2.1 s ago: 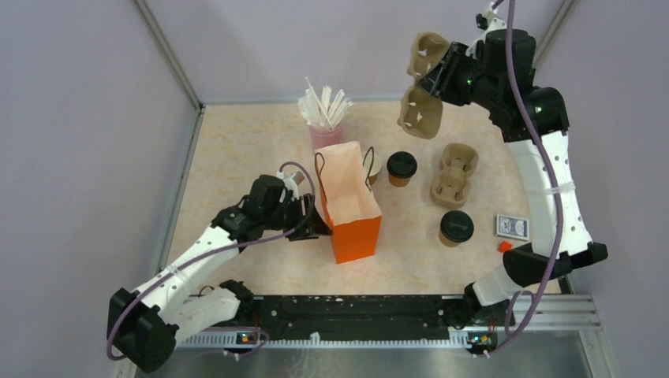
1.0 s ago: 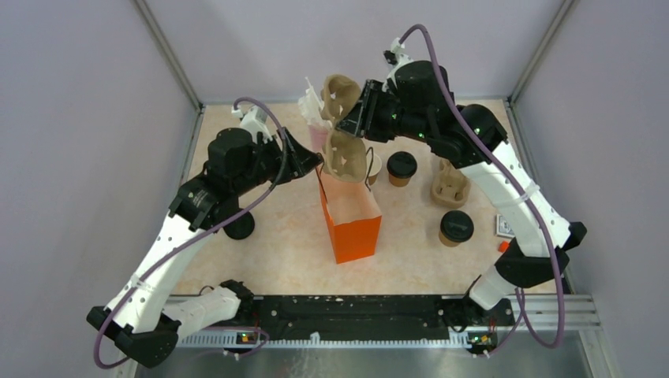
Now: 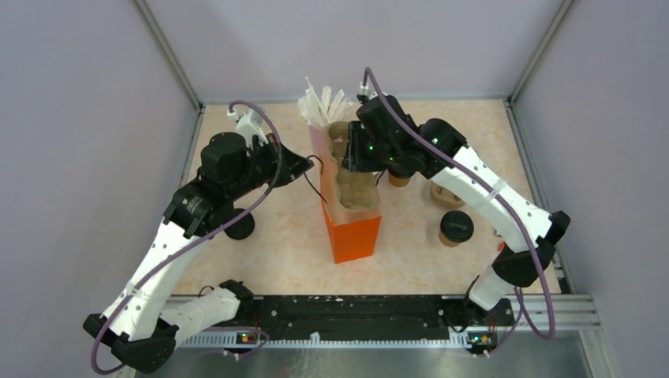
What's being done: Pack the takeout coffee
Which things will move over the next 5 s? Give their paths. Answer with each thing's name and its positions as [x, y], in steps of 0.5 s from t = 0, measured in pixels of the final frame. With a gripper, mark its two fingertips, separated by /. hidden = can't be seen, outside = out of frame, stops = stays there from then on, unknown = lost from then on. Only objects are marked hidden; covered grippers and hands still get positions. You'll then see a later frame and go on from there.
brown pulp cup carrier: [348, 169] [343, 178] [343, 184] [344, 192] [344, 197] [348, 200] [351, 206] [352, 210] [353, 213] [351, 209] [350, 207]
orange paper bag: [349, 204] [346, 206] [347, 207] [348, 208] [348, 212] [350, 215] [353, 219] [355, 217] [357, 212] stops
robot's left gripper: [312, 162]/[312, 162] [313, 165]/[313, 165] [313, 167]/[313, 167] [310, 170]/[310, 170] [310, 175]/[310, 175] [310, 178]/[310, 178] [309, 179]/[309, 179] [298, 188]/[309, 183] [284, 187]/[301, 181] [285, 172]/[307, 165] [279, 156]/[307, 151]
robot's right gripper: [345, 164]/[355, 164] [337, 173]/[347, 172] [341, 182]/[351, 179] [340, 190]/[349, 186] [340, 200]/[350, 196] [342, 198]/[352, 194] [347, 206]/[357, 202] [347, 217]/[360, 211] [345, 217]/[361, 209] [337, 199]/[354, 191] [350, 164]/[367, 161]

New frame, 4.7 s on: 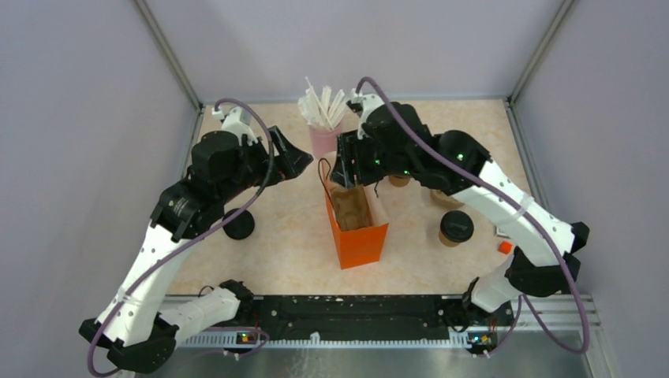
orange paper bag: [355, 209] [355, 209] [355, 209] [355, 209] [355, 209] [347, 199] [355, 202] [371, 210] [381, 213] [368, 209] [355, 207]
robot's left gripper: [283, 165]/[310, 157] [277, 154]/[306, 152] [319, 129]/[341, 138] [344, 143]/[356, 153] [348, 153]/[349, 153] [331, 156]/[331, 156] [312, 179]/[322, 178] [308, 179]/[327, 177] [336, 197]/[350, 194] [330, 186]/[330, 186] [314, 189]/[317, 189]
robot's right gripper: [332, 177]/[349, 171] [362, 159]/[386, 160] [398, 185]/[420, 185] [401, 178]/[423, 176] [403, 176]/[425, 174] [397, 185]/[423, 184] [391, 178]/[426, 179] [387, 179]/[419, 179] [404, 179]/[438, 182] [431, 165]/[467, 177] [443, 207]/[475, 220]

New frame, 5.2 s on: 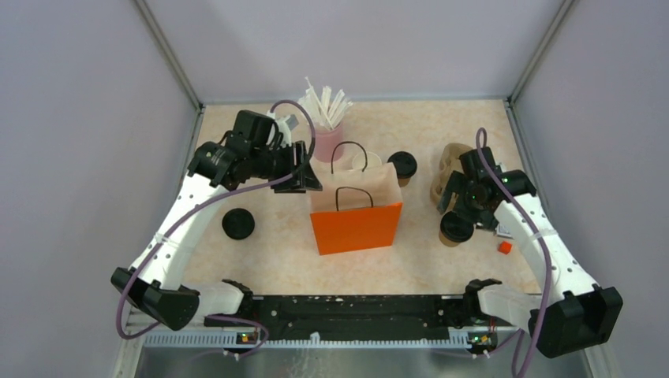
brown coffee cup with black lid: [455, 228] [455, 228] [455, 228] [453, 228] [450, 229] [448, 230] [448, 230] [448, 230] [451, 210] [437, 165] [400, 171]
robot's left gripper: [307, 190]/[321, 187] [297, 188]/[323, 186] [290, 183]/[317, 181] [294, 185]/[320, 184] [295, 187]/[321, 186] [295, 187]/[321, 186] [295, 187]/[321, 186] [292, 188]/[319, 187] [297, 189]/[319, 187] [305, 189]/[317, 188] [320, 191]/[320, 191]
robot's right gripper: [444, 212]/[477, 226] [443, 216]/[475, 227] [443, 216]/[474, 225] [439, 219]/[469, 227] [440, 220]/[470, 229] [440, 219]/[469, 226] [438, 221]/[467, 226] [438, 222]/[466, 226] [441, 213]/[468, 216] [443, 145]/[473, 144] [396, 177]/[417, 162]

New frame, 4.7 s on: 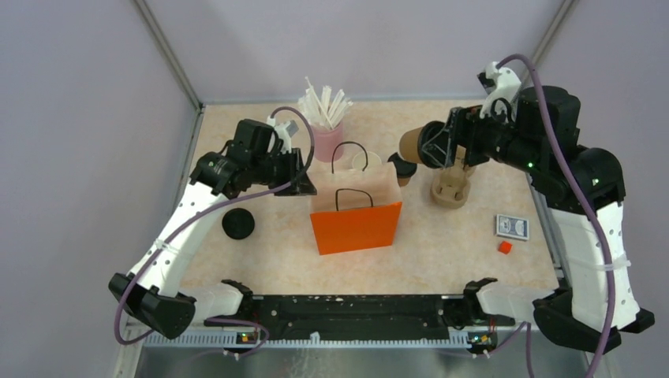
brown pulp cup carrier: hidden [360, 214] [361, 220] [361, 226] hidden hidden hidden hidden [354, 231] stops
orange paper bag: [355, 208] [363, 210] [360, 214] [358, 219] [355, 226] [353, 233] [352, 239] [353, 241] [351, 237] stops
brown coffee cup with black lid: [424, 144] [379, 194] [365, 206] [353, 216] hidden hidden hidden hidden hidden hidden hidden
robot's left gripper: [310, 192]/[316, 192] [323, 188]/[323, 188] [321, 191]/[321, 191] [302, 195]/[319, 198] [304, 197]/[319, 199] [301, 206]/[316, 212] [301, 220]/[313, 224] [298, 222]/[312, 228] [307, 225]/[310, 226] stops
robot's right gripper: [426, 146]/[452, 139] [384, 197]/[404, 176] [362, 204]/[380, 179] [347, 221]/[361, 193] [345, 237]/[357, 208] [352, 247]/[365, 219] [359, 262]/[372, 235] [361, 261]/[374, 234] [359, 261]/[371, 233] [346, 255]/[355, 226] [355, 247]/[360, 220]

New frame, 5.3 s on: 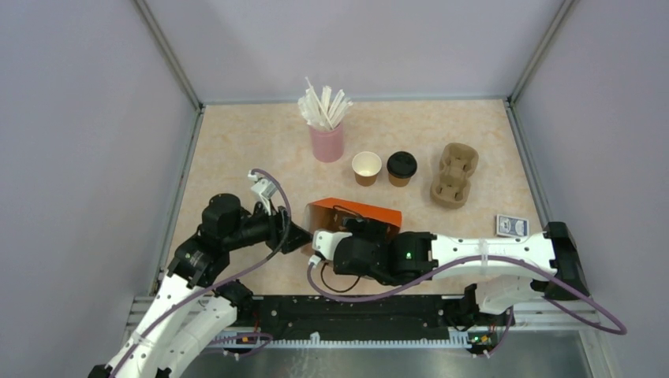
robot's left gripper: [304, 230]/[315, 236] [304, 233]/[314, 238] [310, 235]/[310, 235] [310, 246]/[310, 246] stops
robot's right gripper: [360, 250]/[365, 222] [361, 254]/[366, 227] [360, 255]/[367, 229] [353, 252]/[358, 226] [372, 248]/[372, 222] [373, 241]/[371, 216] [364, 237]/[361, 212] [369, 235]/[366, 210] stops

